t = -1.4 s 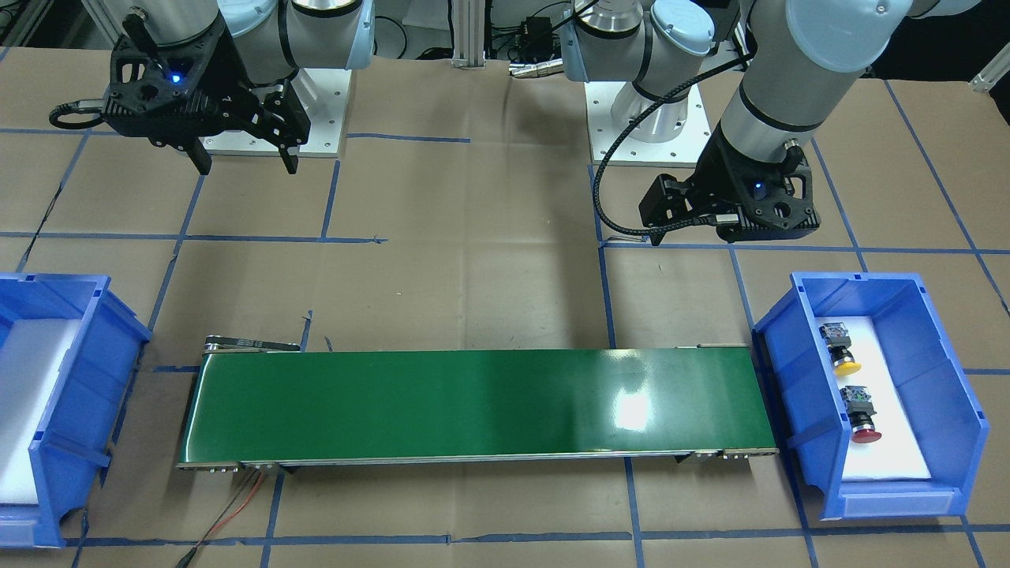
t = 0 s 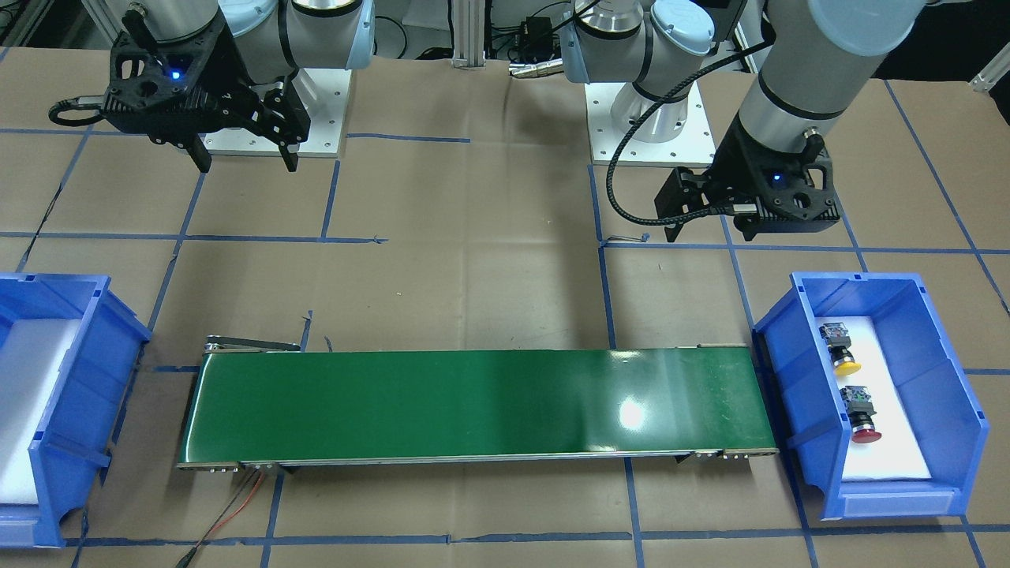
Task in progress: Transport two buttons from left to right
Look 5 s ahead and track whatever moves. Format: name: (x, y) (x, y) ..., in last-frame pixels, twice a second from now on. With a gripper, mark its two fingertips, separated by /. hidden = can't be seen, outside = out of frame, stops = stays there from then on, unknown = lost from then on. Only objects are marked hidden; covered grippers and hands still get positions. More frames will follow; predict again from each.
yellow push button: (840, 347) (840, 347) (840, 347) (840, 347) (840, 347) (840, 347) (841, 347) (842, 346) (844, 346) (877, 331) (891, 323)
robot's left gripper: (744, 237)/(674, 238) (826, 240)/(757, 240) (910, 249)/(848, 249) (936, 281)/(879, 282) (915, 312)/(859, 312) (884, 334)/(830, 333) (865, 343)/(814, 342) (853, 340)/(806, 340) (843, 342)/(821, 342) (868, 333)/(844, 334) (900, 314)/(874, 314)

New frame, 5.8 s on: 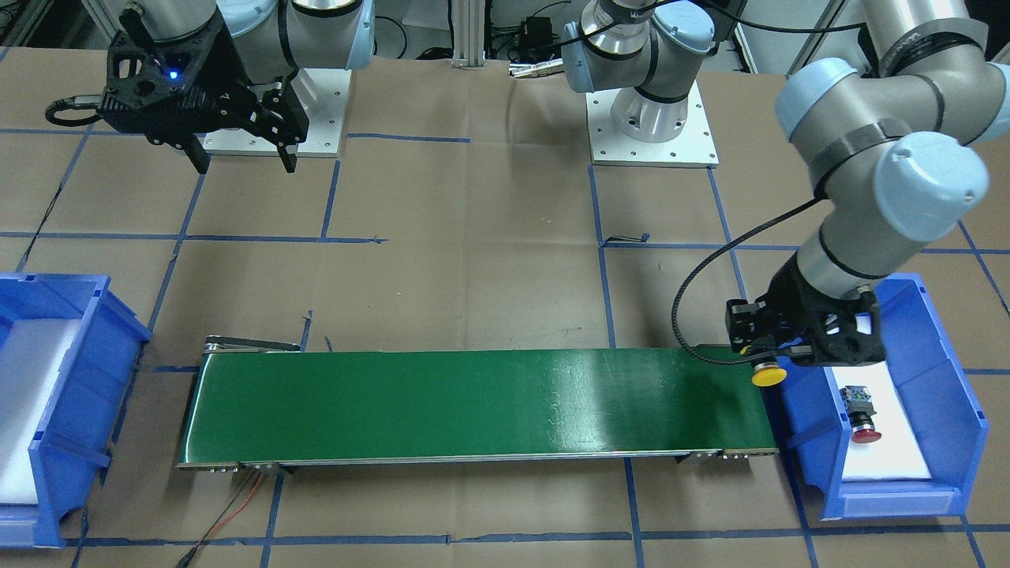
yellow push button: (764, 358) (732, 373) (699, 388) (669, 401) (654, 400) (640, 399) (625, 400) (611, 400) (597, 401) (583, 401) (569, 401)
robot's left gripper: (769, 346)/(741, 346) (702, 378)/(675, 378) (689, 390)/(663, 389) (720, 387)/(660, 386) (761, 349)/(693, 348) (847, 338)/(778, 339) (927, 333)/(862, 333) (937, 355)/(875, 355) (918, 389)/(860, 389) (898, 405)/(843, 404) (888, 411)/(834, 411)

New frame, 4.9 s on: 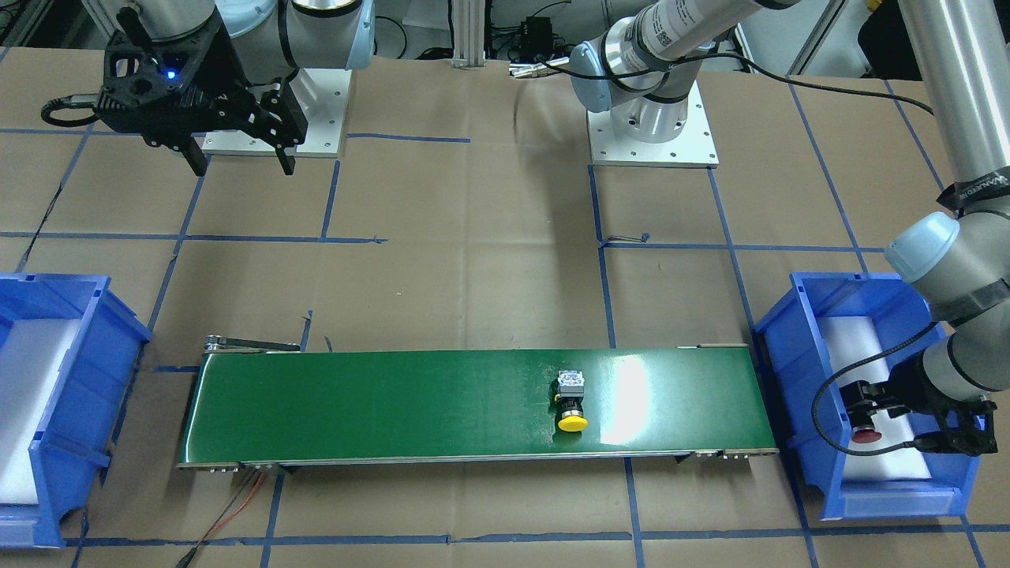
yellow push button: (571, 401) (556, 401) (541, 401) (527, 401) (512, 401) (496, 402) (481, 402) (466, 403) (450, 404) (435, 404) (418, 404)
red push button: (860, 413) (866, 415) (878, 412) (911, 394) (890, 378) (858, 363) (825, 353) (787, 366) (748, 378) (721, 388) (714, 392)
robot's left gripper: (888, 410)/(834, 410) (881, 415)/(841, 415) (884, 419)/(859, 419) (918, 402)/(891, 402) (942, 359)/(913, 359) (908, 350)/(878, 351) (824, 350)/(794, 350) (762, 349)/(734, 350) (740, 371)/(714, 373) (732, 388)/(707, 390) (733, 391)/(705, 393)

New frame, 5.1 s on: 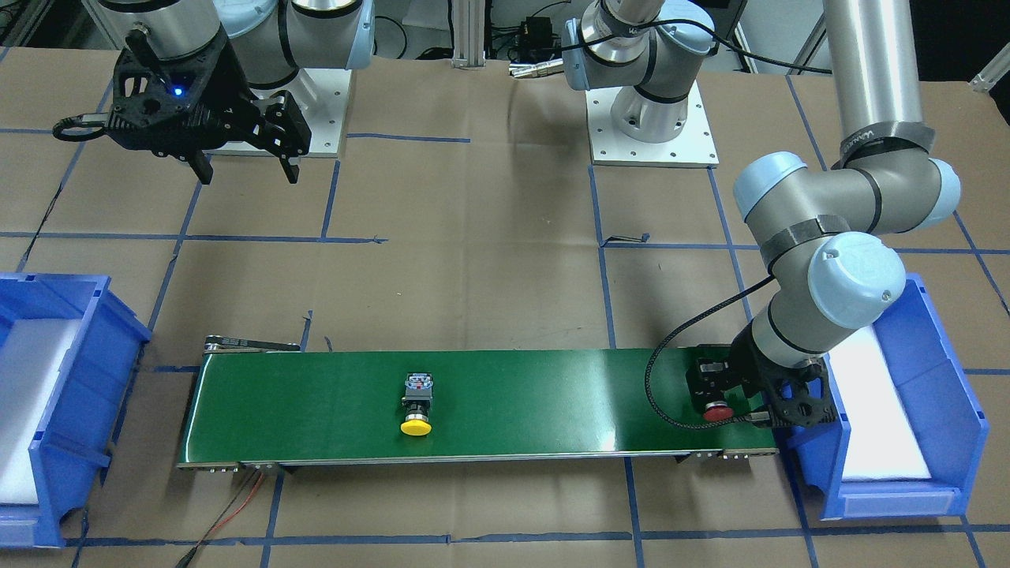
yellow push button: (417, 404) (401, 404) (386, 404) (370, 405) (354, 405) (338, 405) (321, 407) (305, 408) (260, 404) (185, 394) (117, 385)
red push button: (713, 393) (698, 393) (683, 393) (668, 393) (654, 393) (638, 393) (623, 393) (609, 394) (594, 394) (579, 394) (564, 395)
robot's left gripper: (739, 391)/(703, 394) (771, 366)/(708, 371) (778, 294)/(710, 297) (737, 240)/(666, 240) (726, 232)/(656, 231) stops
robot's right gripper: (293, 179)/(214, 179) (296, 202)/(218, 203) (299, 270)/(222, 271) (317, 328)/(243, 331) (326, 351)/(255, 351) (329, 377)/(260, 377) (335, 396)/(270, 395) (339, 400)/(275, 400) (326, 403)/(283, 402) (262, 399)/(230, 398) (115, 375)/(79, 373)

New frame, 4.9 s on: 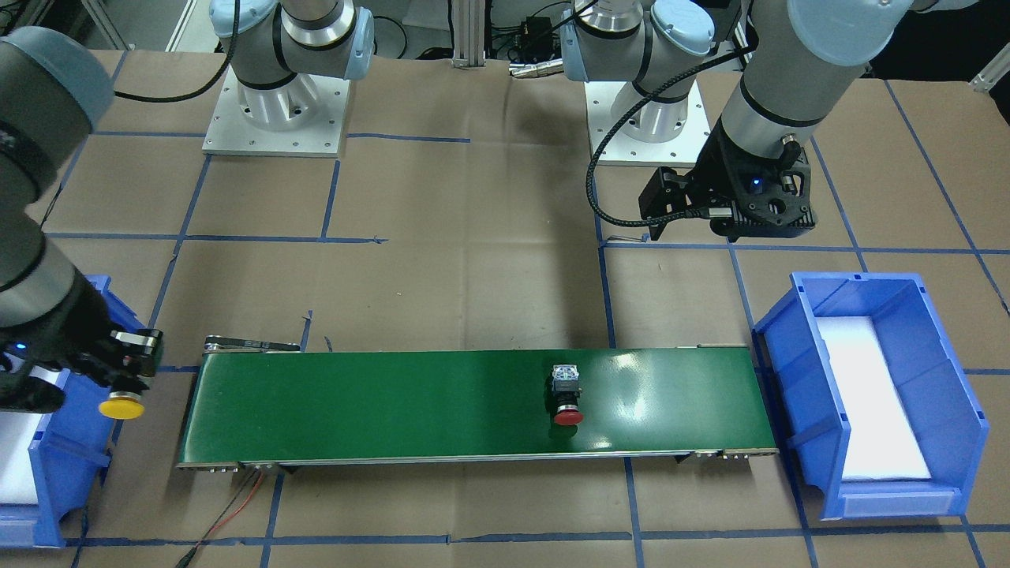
yellow push button: (123, 387) (89, 379) (54, 371) (25, 364) (40, 359) stops
red push button: (567, 394) (551, 395) (536, 396) (521, 396) (506, 396) (490, 396) (475, 398) (459, 398) (444, 398) (429, 398) (414, 398)
robot's right gripper: (146, 380)/(111, 378) outside (0, 362)/outside (41, 364)/(12, 365) (57, 362)/(29, 362) (60, 355)/(20, 356) (28, 350)/outside (10, 335)/outside (107, 332)/(24, 322) (262, 325)/(183, 314) (306, 323)/(229, 316)

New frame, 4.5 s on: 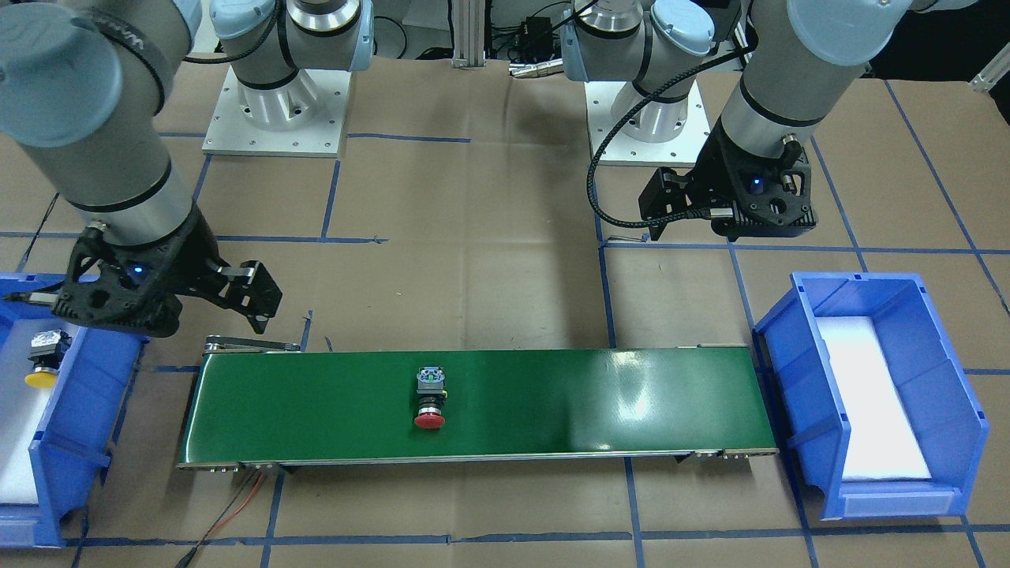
red push button: (429, 398) (415, 398) (401, 398) (386, 398) (372, 399) (358, 399) (344, 399) (321, 399) (291, 399) (264, 399) hidden
robot's right gripper: (257, 325)/(178, 314) (305, 323)/(228, 315) (316, 356)/(242, 349) (326, 371)/(255, 364) (331, 372)/(260, 366) (343, 380)/(274, 373) (354, 402)/(289, 396) (358, 409)/(294, 403) (346, 395)/(305, 391) (285, 392)/(254, 388) (121, 388)/(82, 387)

